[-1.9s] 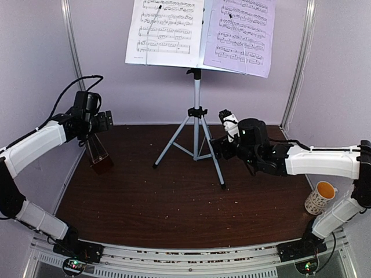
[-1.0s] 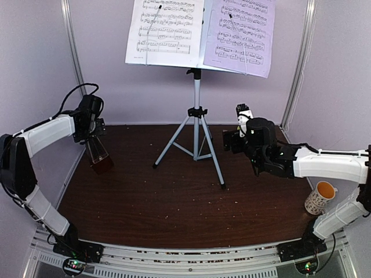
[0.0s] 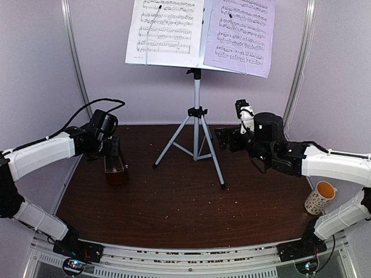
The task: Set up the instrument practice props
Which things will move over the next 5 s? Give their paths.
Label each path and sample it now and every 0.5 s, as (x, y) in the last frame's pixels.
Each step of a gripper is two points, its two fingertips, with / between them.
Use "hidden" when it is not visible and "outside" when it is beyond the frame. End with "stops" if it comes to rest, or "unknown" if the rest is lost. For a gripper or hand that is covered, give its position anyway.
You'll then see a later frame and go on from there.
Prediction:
dark red metronome: (116, 166) (151, 178) (179, 184) (186, 188) stops
clear plastic metronome cover: (114, 159) (146, 174) (172, 180) (179, 183) (179, 183) (179, 183) (179, 183) (179, 183) (179, 183) (178, 183) (175, 183)
robot's left gripper: (105, 146)/(118, 147) (143, 158)/(155, 165) (177, 163)/(184, 173) (183, 162)/(191, 178) (174, 162)/(184, 183) (177, 164)/(186, 181) (180, 164)/(188, 177) (178, 164)/(186, 176) (178, 164)/(184, 175) (177, 165)/(182, 175) (173, 166)/(178, 176)
robot's right gripper: (216, 131)/(239, 126) (216, 131)/(238, 125) (217, 134)/(239, 128) (216, 135)/(238, 128) (208, 142)/(227, 136) (195, 150)/(210, 147) (187, 152)/(199, 150) (184, 159)/(195, 157) (185, 163)/(195, 161) stops

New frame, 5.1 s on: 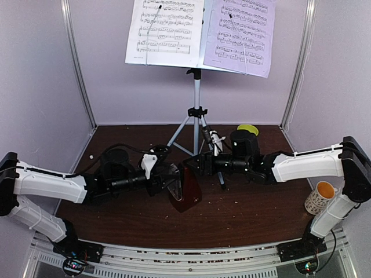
dark red metronome: (185, 188) (185, 188) (185, 188) (185, 188) (185, 188) (185, 188) (185, 187) (184, 185) (184, 181) (188, 181) (194, 182)
clear plastic metronome cover: (174, 182) (151, 168) (139, 171) (128, 176) (124, 178) (124, 178) (124, 178) (124, 178) hidden hidden hidden
robot's left gripper: (172, 166)/(178, 176) (146, 151)/(153, 156) (124, 155)/(132, 157) (123, 162)/(131, 162) (120, 162)/(132, 162) (136, 156)/(145, 158) (162, 168)/(167, 170) (167, 183)/(171, 185) (169, 187)/(173, 190) (180, 188)/(184, 192) (168, 185)/(175, 193)
robot's right gripper: (185, 163)/(195, 160) (185, 163)/(196, 159) (183, 163)/(196, 158) (188, 158)/(203, 151) (194, 178)/(210, 169) (199, 190)/(208, 183) (195, 194)/(202, 190) (195, 182)/(202, 178) (194, 183)/(210, 175) (188, 177)/(208, 169) (184, 172)/(208, 166)

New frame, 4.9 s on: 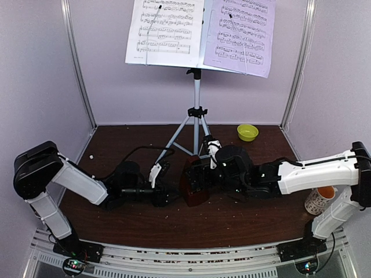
robot's left gripper: (176, 188)/(182, 195) (155, 176)/(165, 185) (151, 172)/(162, 185) (164, 181)/(171, 191) (169, 182)/(178, 195) (168, 180)/(178, 199) (170, 184)/(178, 202) (171, 185)/(178, 200) (171, 186)/(177, 199) (164, 184)/(174, 202) (140, 163)/(159, 175)
robot's right gripper: (185, 171)/(208, 165) (181, 170)/(202, 164) (186, 167)/(201, 164) (190, 163)/(204, 160) (193, 159)/(207, 157) (188, 166)/(201, 162) (186, 167)/(199, 163) (186, 167)/(198, 162) (186, 166)/(198, 162) (188, 166)/(200, 162) (180, 167)/(195, 164)

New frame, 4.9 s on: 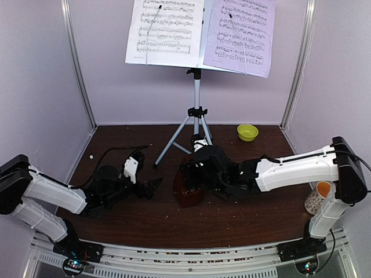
dark red metronome: (188, 183) (183, 185) (180, 186) (180, 186) (180, 186) (180, 186) (180, 186) (179, 185) (172, 182) (163, 169) (165, 168)
robot's left gripper: (143, 165)/(161, 178) (130, 162)/(150, 170) (129, 163)/(149, 170) (128, 153)/(149, 160) (154, 150)/(178, 154) (164, 159)/(189, 162) (166, 162)/(185, 163) (165, 164)/(188, 165) (166, 163)/(181, 167) (161, 140)/(174, 152) (161, 144)/(171, 160)
robot's right gripper: (181, 167)/(196, 164) (170, 162)/(187, 162) (167, 167)/(192, 170) (172, 150)/(200, 155) (208, 147)/(232, 152) (216, 149)/(239, 153) (215, 150)/(238, 153) (212, 151)/(234, 154) (210, 164)/(231, 162) (206, 171)/(222, 160) (186, 175)/(193, 166)

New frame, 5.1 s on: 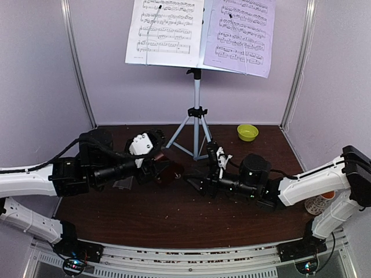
dark red metronome: (166, 168) (169, 159) (169, 157) (169, 155) (168, 153) (168, 153) (166, 149) (166, 150) (167, 152) (167, 155) (173, 169)
robot's left gripper: (162, 143)/(172, 160) (163, 138)/(172, 155) (161, 135)/(171, 154) (161, 135)/(171, 153) (161, 132)/(171, 150) (161, 131)/(171, 149) (157, 129)/(168, 148) (153, 128)/(165, 148) (154, 129)/(166, 146) (162, 128)/(176, 137) (169, 144)/(183, 149)
robot's right gripper: (184, 177)/(191, 168) (181, 177)/(187, 170) (184, 172)/(189, 167) (182, 170)/(185, 166) (180, 171)/(182, 168) (181, 167)/(182, 166) (183, 160)/(183, 160) (184, 156)/(184, 156) (190, 152)/(188, 157) (203, 161)/(210, 165) (207, 167)/(219, 167)

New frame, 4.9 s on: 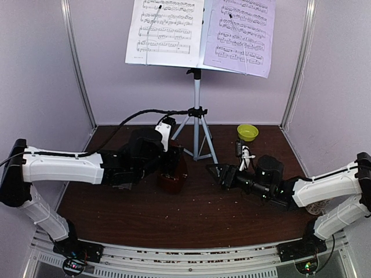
dark red metronome: (172, 169) (179, 173) (183, 178) stops
robot's left gripper: (168, 143)/(182, 148) (171, 149)/(185, 152) (171, 153)/(189, 153) (156, 141)/(183, 141) (142, 143)/(165, 143) (143, 144)/(166, 144) (143, 143)/(166, 143) (143, 142)/(166, 142) (143, 142)/(166, 142) (137, 138)/(160, 137) (112, 139)/(133, 133)
robot's right gripper: (207, 166)/(219, 167) (207, 170)/(219, 169) (208, 169)/(220, 168) (203, 169)/(221, 166) (184, 168)/(204, 162) (179, 167)/(197, 162) (184, 165)/(194, 162) (187, 170)/(196, 167) (189, 169)/(199, 166) (205, 172)/(215, 170) (217, 166)/(231, 164)

